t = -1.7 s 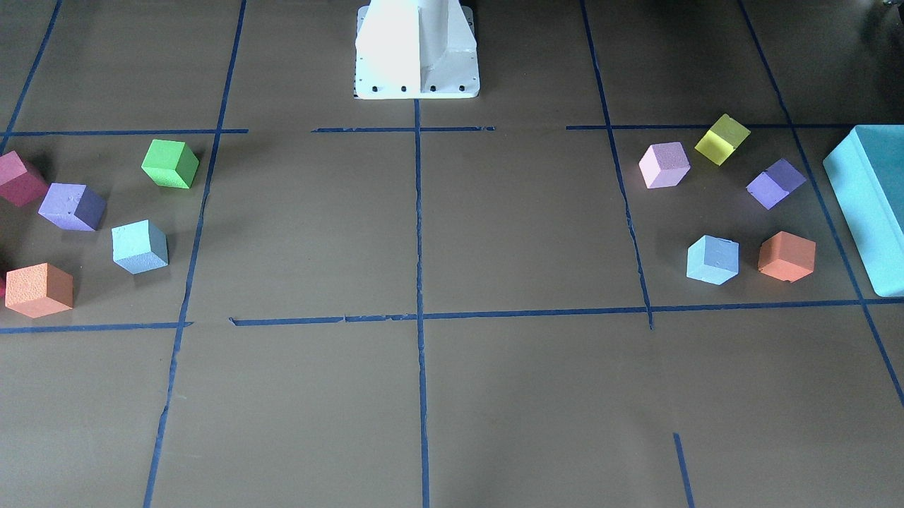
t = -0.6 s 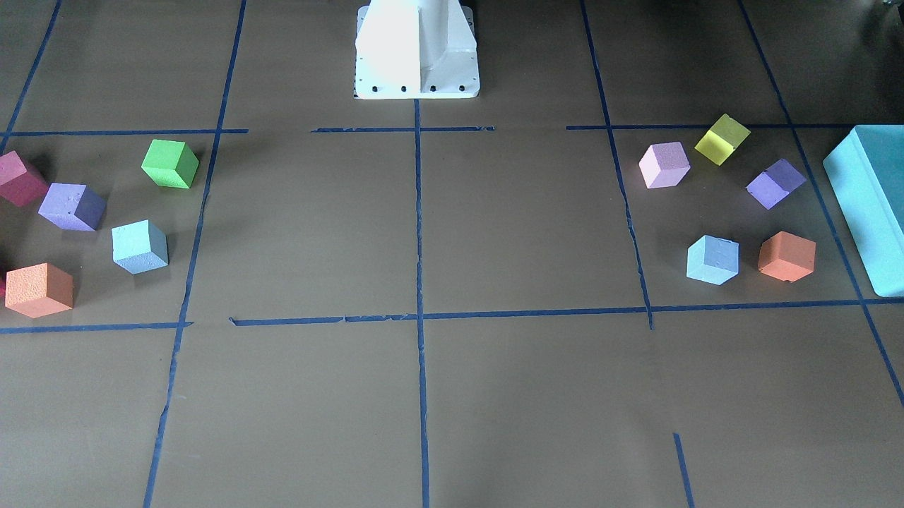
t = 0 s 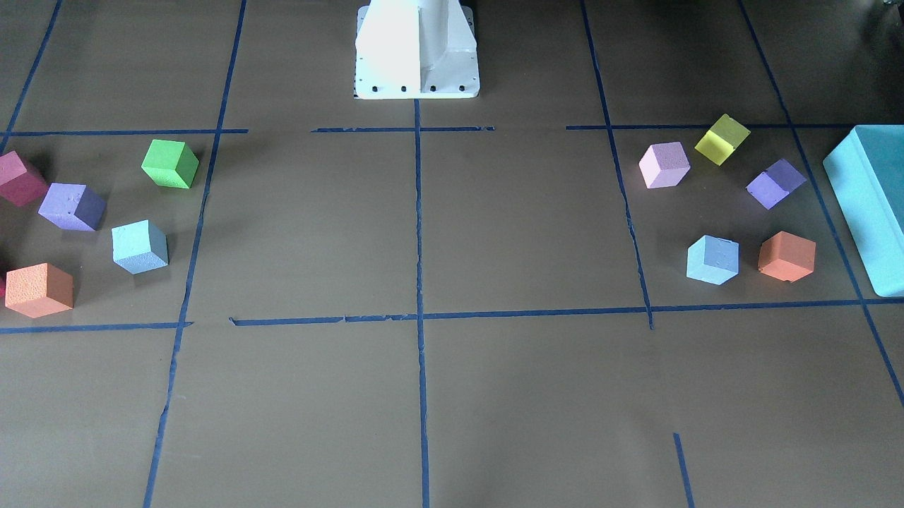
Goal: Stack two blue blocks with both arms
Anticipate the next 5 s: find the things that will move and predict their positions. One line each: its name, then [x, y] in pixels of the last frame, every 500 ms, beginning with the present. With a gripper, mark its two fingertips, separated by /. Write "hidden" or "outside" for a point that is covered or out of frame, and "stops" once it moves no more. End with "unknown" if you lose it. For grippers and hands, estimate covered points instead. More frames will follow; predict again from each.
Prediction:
light blue block: [140, 247] [140, 247] [140, 247] [140, 247] [140, 247] [140, 247] [140, 247] [140, 247] [141, 246] [229, 240] [374, 231]
robot's right gripper: outside outside outside [99, 242]/[41, 250] [144, 243]/[87, 251] [157, 243]/[103, 250] [162, 244]/[109, 251] [166, 244]/[117, 250] [154, 246]/[123, 251] [235, 237]/[202, 241] [389, 231]/[359, 231]

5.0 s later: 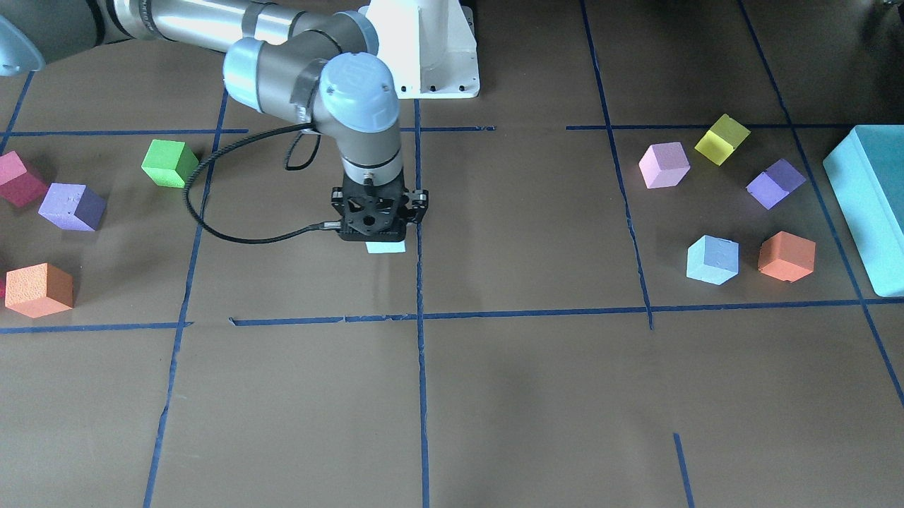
light blue block: [386, 230] [405, 230] [424, 230] stops
robot's left gripper: outside outside outside outside outside outside outside/[865, 175] [815, 232]/[759, 212] [773, 255]/[722, 240] [757, 256]/[708, 241] [747, 262]/[699, 248]
robot's right gripper: [398, 230]/[367, 230] [436, 228]/[407, 226] [437, 232]/[409, 230] [443, 231]/[403, 228] [451, 226]/[402, 223] [460, 184]/[404, 184] [396, 154]/[330, 157] [234, 179]/[157, 191] [76, 196]/outside [14, 199]/outside [2, 199]/outside

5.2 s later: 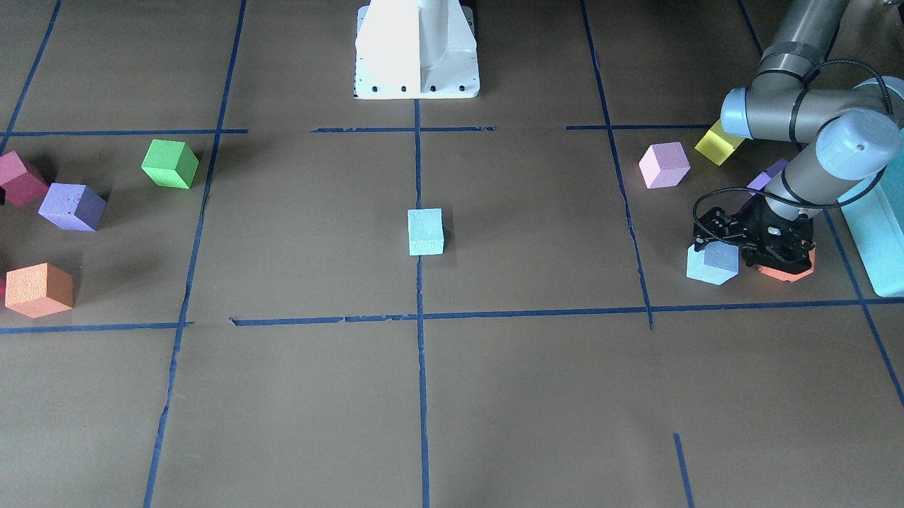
light blue block: [712, 260] [711, 260] [700, 255] [668, 239] [607, 223] [530, 208] [467, 202] [436, 208] [431, 216] stops
robot's left gripper: [744, 262]/[696, 248] [733, 265]/[690, 253] [721, 262]/[692, 253] [697, 240]/[662, 234] [617, 217]/[581, 215] [541, 199]/[505, 197] [485, 194]/[450, 194] [450, 209]/[417, 210] [444, 216]/[412, 216] stops
robot's right gripper: [1, 199]/outside [0, 199]/outside outside outside outside outside stops

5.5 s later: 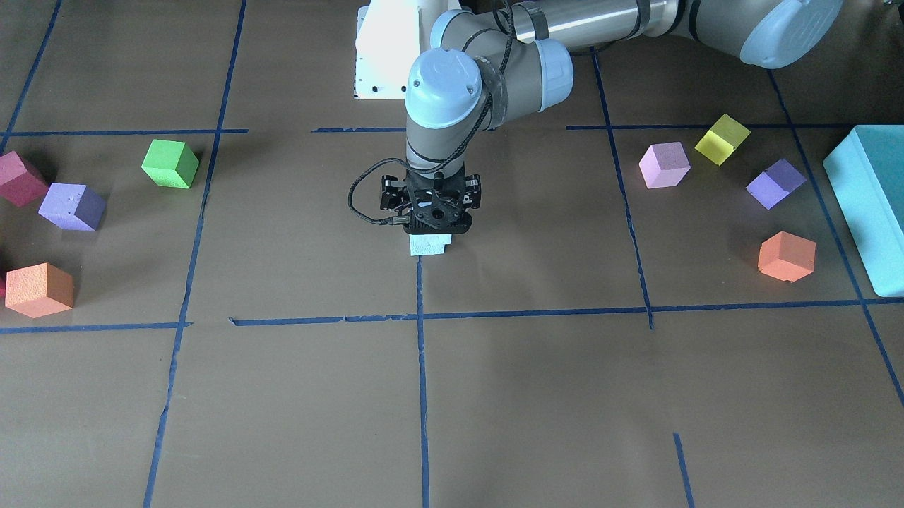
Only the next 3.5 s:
robot's left gripper: [453, 214]/[401, 214] [456, 195]/[401, 194] [543, 171]/[483, 169] [743, 188]/[678, 181] outside/[855, 176] outside outside outside

